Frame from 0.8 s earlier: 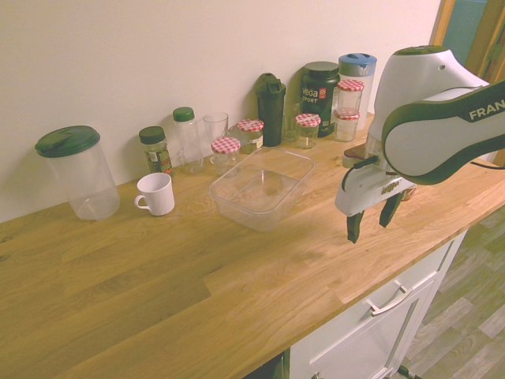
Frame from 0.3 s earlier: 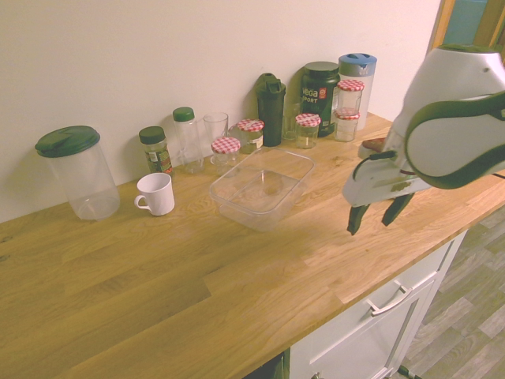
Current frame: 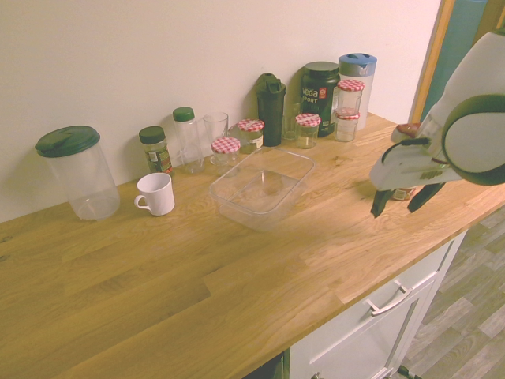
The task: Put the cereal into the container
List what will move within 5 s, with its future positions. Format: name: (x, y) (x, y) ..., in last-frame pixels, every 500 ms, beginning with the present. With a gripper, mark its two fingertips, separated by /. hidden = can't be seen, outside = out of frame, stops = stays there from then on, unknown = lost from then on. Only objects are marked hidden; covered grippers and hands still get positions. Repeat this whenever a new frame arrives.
small cereal cup: (405, 181) (405, 181) (403, 179) (400, 177) (396, 177) (391, 171) (379, 156) (350, 143) (308, 155) (283, 172) (275, 183)
robot gripper: (375, 217)/(411, 212) (394, 208)/(429, 208) (386, 192)/(420, 193) (377, 181)/(411, 182) (374, 179)/(408, 180) (368, 173)/(403, 173) (355, 157)/(393, 156) (326, 145)/(366, 141) (287, 158)/(324, 149) (264, 177)/(298, 166) (257, 188)/(290, 177)

